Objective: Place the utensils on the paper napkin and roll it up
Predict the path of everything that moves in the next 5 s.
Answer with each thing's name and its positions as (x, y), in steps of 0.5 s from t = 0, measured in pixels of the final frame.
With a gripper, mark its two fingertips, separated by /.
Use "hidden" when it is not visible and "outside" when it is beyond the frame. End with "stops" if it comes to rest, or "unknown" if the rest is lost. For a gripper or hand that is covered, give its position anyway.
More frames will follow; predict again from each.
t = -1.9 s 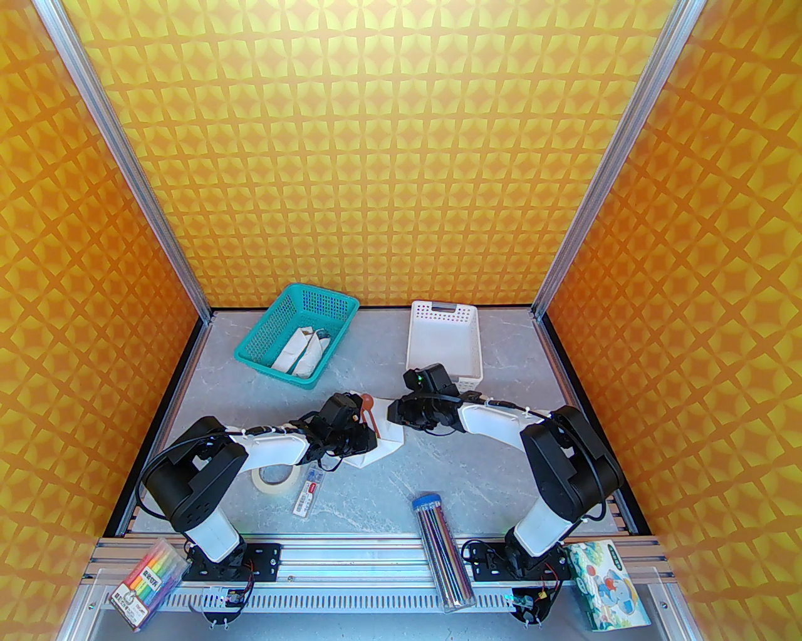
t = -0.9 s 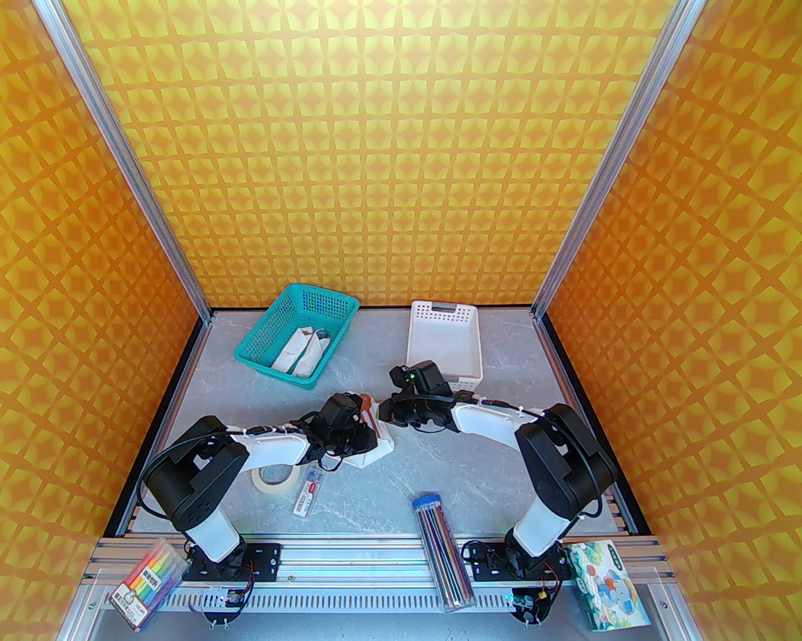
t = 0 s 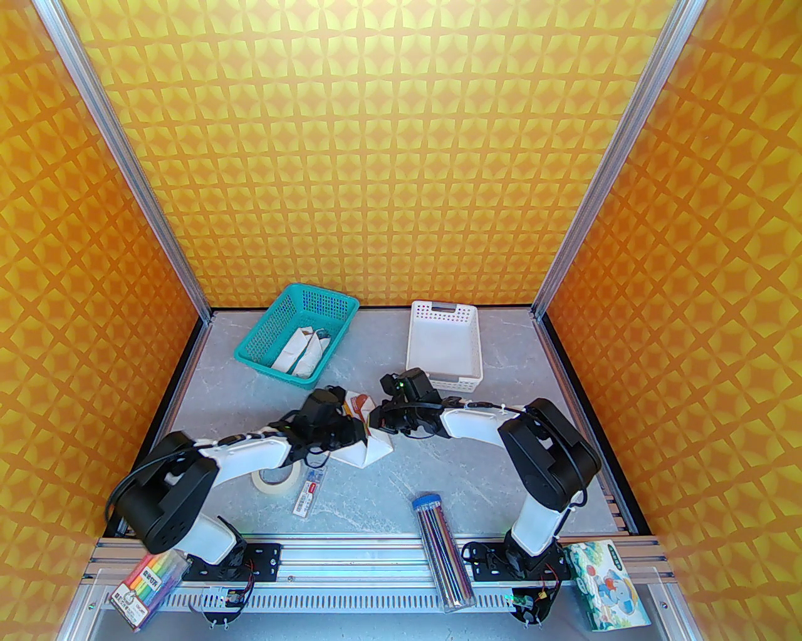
left gripper: (362, 429)/(362, 437) (352, 422)/(352, 429) (346, 416)/(346, 423) (350, 417)/(349, 425) (355, 419)/(353, 426) stops

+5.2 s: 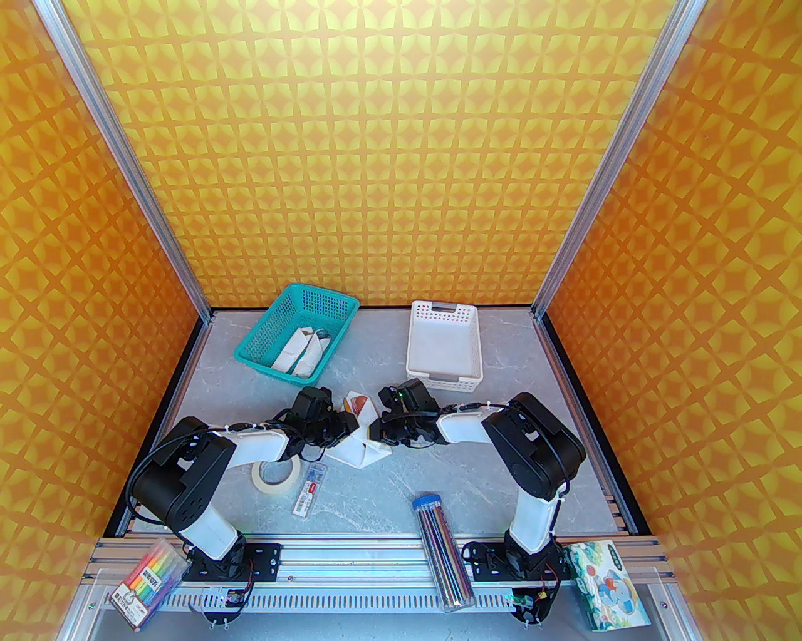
right gripper: (371, 439)/(370, 431) (370, 438)/(368, 429) (372, 422)/(370, 413) (370, 434)/(365, 426) (363, 450)/(355, 442) (363, 451)/(355, 444) (363, 451)/(355, 444) (363, 448)/(355, 442) stops

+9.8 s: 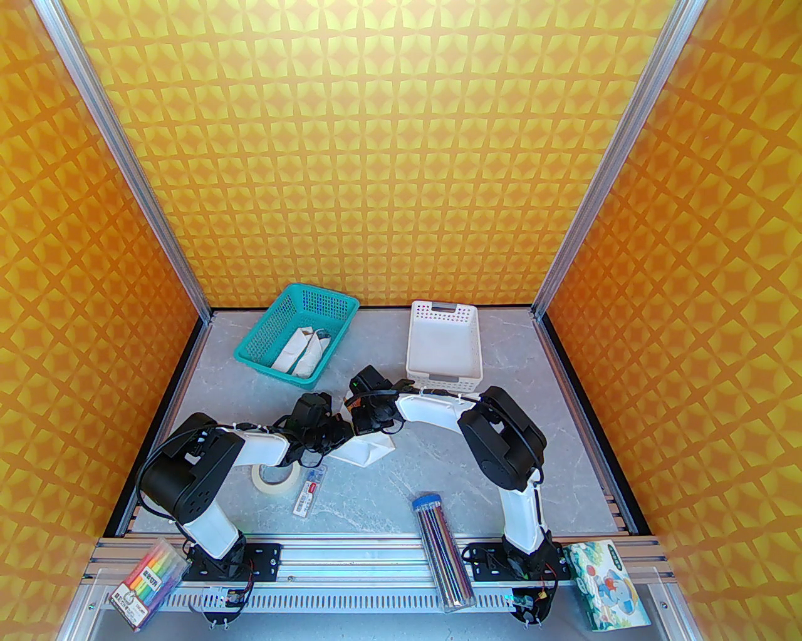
right gripper: (361, 436)/(355, 432) (361, 436)/(355, 432) (365, 440)/(360, 434) (371, 445)/(367, 438) (374, 448)/(370, 439) (373, 447)/(369, 438) (376, 439)/(372, 430) (386, 437)/(383, 429) (389, 446)/(387, 437) (388, 442)/(386, 432) (384, 432)/(382, 423)

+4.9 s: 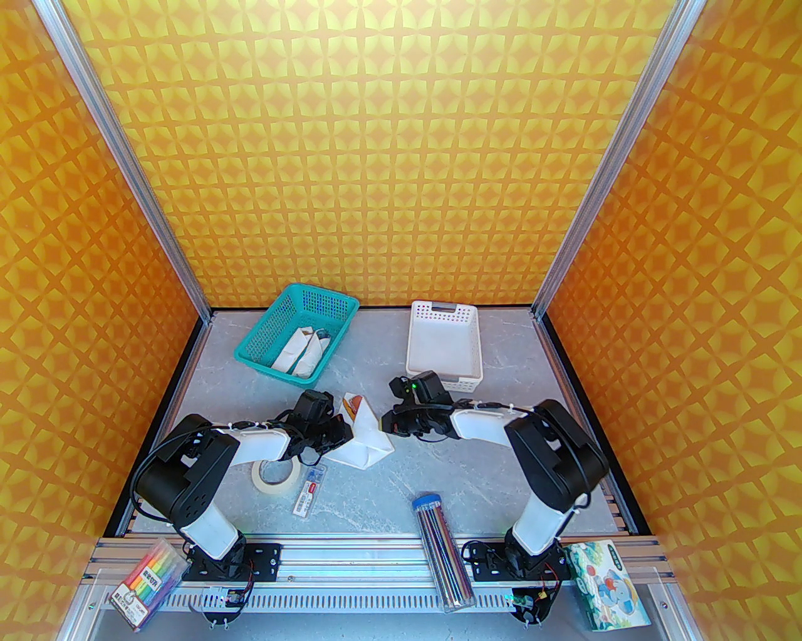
right gripper: (385, 432)/(382, 423) (382, 431)/(380, 423) (385, 431)/(382, 423) (378, 421)/(377, 415) (375, 416)/(374, 410) (376, 418)/(375, 412) (383, 424)/(382, 416) (387, 453)/(385, 445) (386, 452)/(384, 445) (377, 436)/(375, 428) (366, 438)/(364, 430)

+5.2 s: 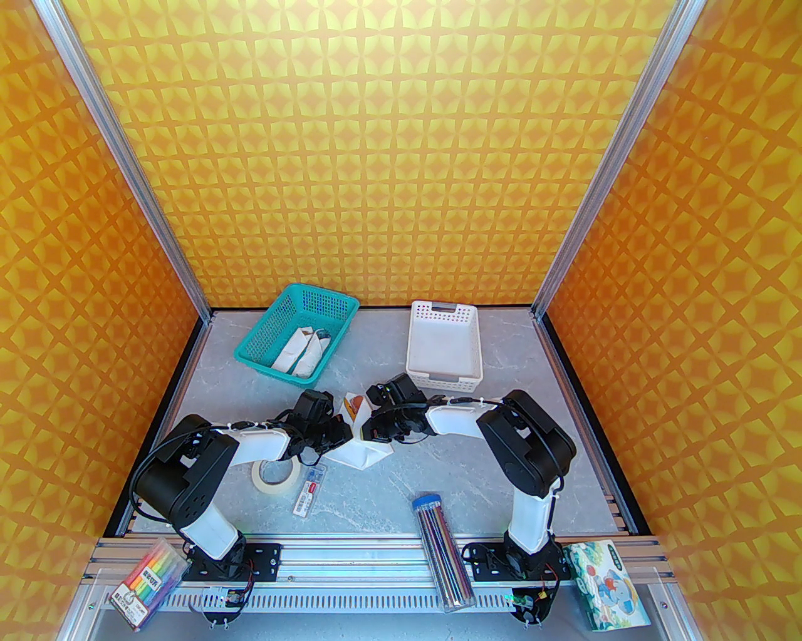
left gripper: (351, 433)/(350, 438) (348, 434)/(347, 439) (344, 437)/(339, 443) (339, 439)/(330, 447) (337, 441)/(324, 450) (337, 442)/(326, 451) (336, 446)/(326, 454) (335, 449)/(330, 454) (331, 446)/(328, 449) (337, 433)/(335, 437) (347, 424)/(345, 428)

